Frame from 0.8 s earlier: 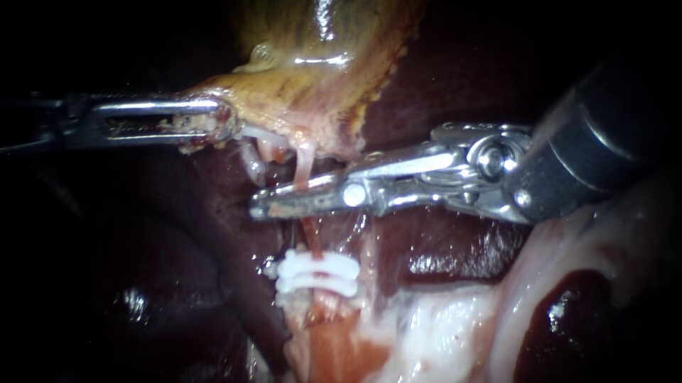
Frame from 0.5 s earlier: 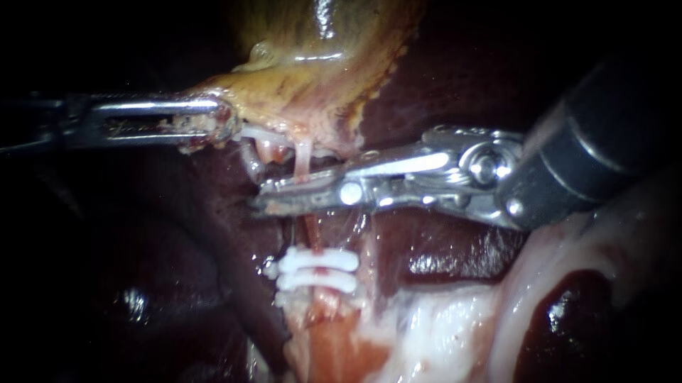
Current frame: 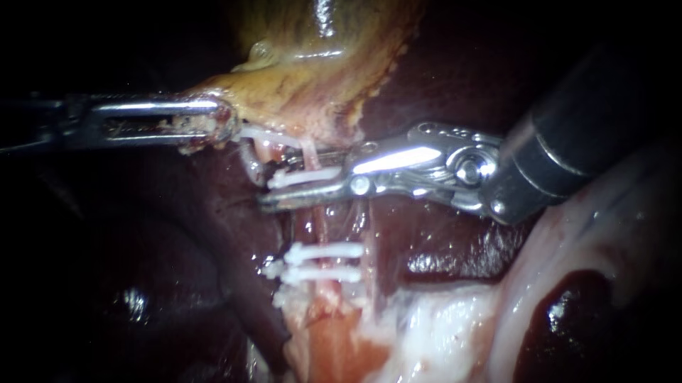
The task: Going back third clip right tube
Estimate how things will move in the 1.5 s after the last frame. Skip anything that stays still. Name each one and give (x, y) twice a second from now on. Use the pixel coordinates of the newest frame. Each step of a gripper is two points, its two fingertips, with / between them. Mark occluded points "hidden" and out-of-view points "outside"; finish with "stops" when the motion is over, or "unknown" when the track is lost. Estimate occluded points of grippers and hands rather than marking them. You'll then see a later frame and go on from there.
white surgical clip: (305, 178) (308, 177) (309, 177) (329, 179)
left gripper: (234, 106)/(233, 135) (231, 108)/(230, 136) (230, 109)/(229, 136) (264, 122)/(261, 150)
right gripper: (271, 170)/(259, 202) (335, 161)/(322, 220) (388, 178)/(386, 249) (402, 181)/(403, 254)

